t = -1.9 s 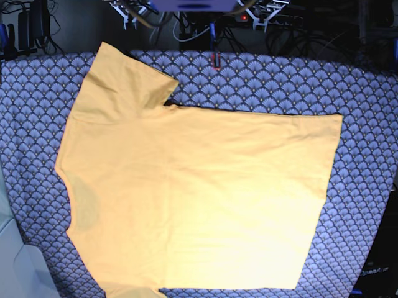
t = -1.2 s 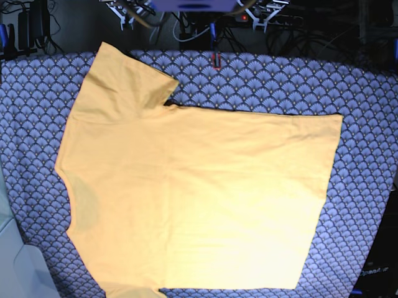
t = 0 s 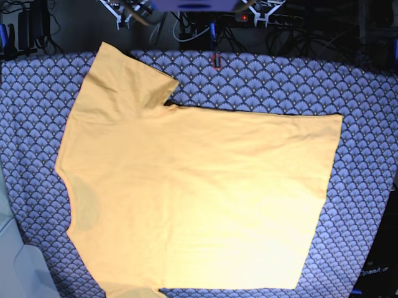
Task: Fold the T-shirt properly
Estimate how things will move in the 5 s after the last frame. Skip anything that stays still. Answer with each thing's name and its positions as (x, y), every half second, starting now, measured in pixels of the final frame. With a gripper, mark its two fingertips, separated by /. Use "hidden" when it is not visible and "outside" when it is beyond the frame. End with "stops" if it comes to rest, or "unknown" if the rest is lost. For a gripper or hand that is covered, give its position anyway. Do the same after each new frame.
robot's left gripper: outside outside outside outside outside (296, 51)/(296, 51) (302, 73)/(293, 72) (303, 72)/(293, 72) (305, 72)/(295, 72) (315, 73)/(305, 73) (324, 73)/(306, 73)
robot's right gripper: (133, 3)/(132, 3) outside outside outside (74, 43)/(73, 43) (85, 72)/(83, 73) (82, 72)/(71, 74) (94, 76)/(79, 79) (97, 78)/(83, 80) (100, 74)/(87, 75) (97, 78)/(93, 78)

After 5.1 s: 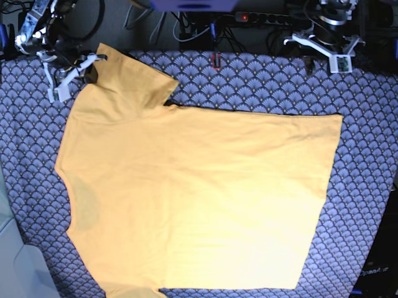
yellow T-shirt: (188, 189) (188, 189) (188, 189) (188, 189) (188, 189) (187, 189) (186, 184) (188, 167) (187, 161) stops
robot's left gripper: (327, 73)/(309, 74) (359, 90)/(343, 94) (358, 105)/(345, 112) (346, 117)/(333, 123) (338, 123)/(325, 129) (321, 122)/(320, 122) (322, 107)/(321, 107) (336, 93)/(335, 93) (333, 82)/(333, 82) (335, 94)/(335, 95) (333, 93)/(333, 93)
robot's right gripper: (96, 79)/(95, 79) (94, 80)/(93, 80) (92, 81)/(91, 81) (91, 80)/(89, 81) (91, 81)/(90, 81) (90, 81)/(89, 81) (75, 86)/(73, 86) (65, 72)/(64, 72) (55, 64)/(54, 64) (51, 76)/(50, 76) (54, 71)/(49, 72)

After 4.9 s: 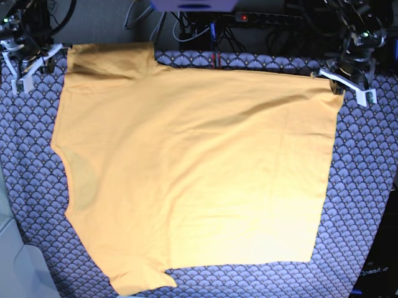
yellow T-shirt: (188, 161) (188, 161) (188, 161) (188, 161) (188, 161) (188, 161) (188, 161) (188, 161) (186, 168) (189, 189) (190, 199)
robot's left gripper: (333, 92)/(332, 92) (333, 92)/(333, 92) (333, 91)/(333, 91) (333, 88)/(332, 89) (333, 89)/(332, 89) (333, 89)/(332, 89) (330, 87)/(330, 88) (331, 89)/(330, 89) (336, 113)/(335, 113) (334, 145)/(333, 146) (334, 170)/(333, 171)
robot's right gripper: (52, 70)/(50, 70) (67, 65)/(50, 66) (75, 72)/(57, 72) (79, 75)/(62, 76) (75, 73)/(59, 74) (87, 74)/(70, 76) (83, 76)/(82, 76) (75, 84)/(74, 84) (73, 96)/(71, 97) (67, 144)/(66, 145) (81, 179)/(80, 179)

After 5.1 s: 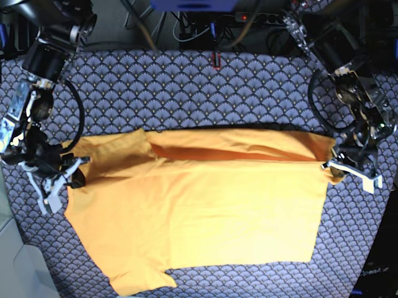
robot's left gripper: (333, 174)/(332, 174) (333, 188)/(332, 188) (333, 191)/(333, 191) (334, 186)/(330, 187) (337, 190)/(330, 193) (335, 178)/(328, 181) (345, 161)/(328, 166) (344, 150)/(327, 155) (343, 148)/(327, 152) (344, 147)/(328, 152) (342, 148)/(327, 155)
robot's right gripper: (82, 183)/(81, 183) (85, 188)/(83, 188) (92, 200)/(90, 200) (86, 200)/(85, 200) (86, 184)/(85, 184) (90, 187)/(80, 189) (67, 176)/(50, 177) (65, 162)/(50, 160) (64, 165)/(50, 163) (73, 161)/(58, 160) (68, 158)/(67, 158)

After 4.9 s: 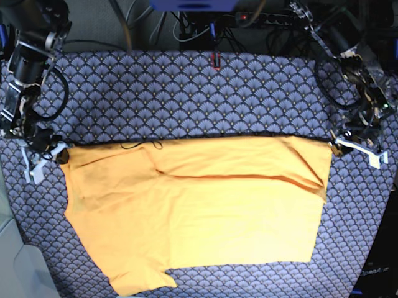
yellow T-shirt: (191, 204) (191, 204) (191, 204) (191, 191) (188, 175) (185, 158) (182, 147) (180, 145) stops
robot's left gripper: (348, 148)/(333, 154) (332, 149)/(319, 157) (323, 154)/(322, 154) (330, 145)/(329, 145) (336, 125)/(335, 126) (332, 102)/(331, 102) (331, 94)/(330, 95) (342, 93)/(325, 98) (370, 98)/(353, 104) (373, 120)/(356, 127) (380, 125)/(361, 131)
robot's right gripper: (68, 159)/(66, 159) (68, 158)/(67, 158) (68, 158)/(66, 158) (64, 140)/(62, 140) (52, 113)/(50, 113) (48, 90)/(46, 91) (49, 87)/(47, 87) (39, 84)/(22, 83) (20, 98)/(3, 97) (47, 202)/(30, 200) (72, 216)/(55, 213)

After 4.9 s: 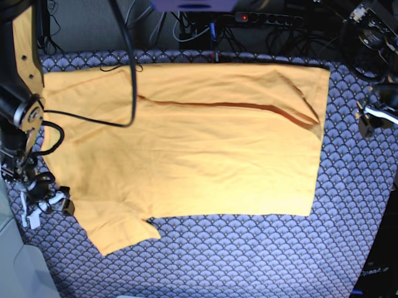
yellow T-shirt: (179, 145) (179, 145) (179, 145) (179, 145) (179, 145) (179, 145) (179, 145) (179, 145) (179, 145) (178, 144) (176, 136)
robot's left gripper: (380, 128)/(362, 134) (380, 124)/(361, 130) (379, 121)/(360, 127) (382, 149)/(364, 156) (333, 206)/(313, 210) (316, 205)/(297, 209) (318, 199)/(301, 205) (311, 199)/(294, 206) (300, 198)/(299, 199) (302, 191)/(301, 191) (306, 179)/(305, 179)
robot's right gripper: (73, 214)/(56, 210) (77, 195)/(60, 193) (84, 192)/(67, 191) (76, 190)/(75, 190) (76, 190)/(75, 190) (77, 190)/(76, 190) (77, 190)/(76, 190) (79, 189)/(78, 189) (79, 189)/(78, 189) (74, 186)/(73, 186) (65, 178)/(63, 178)

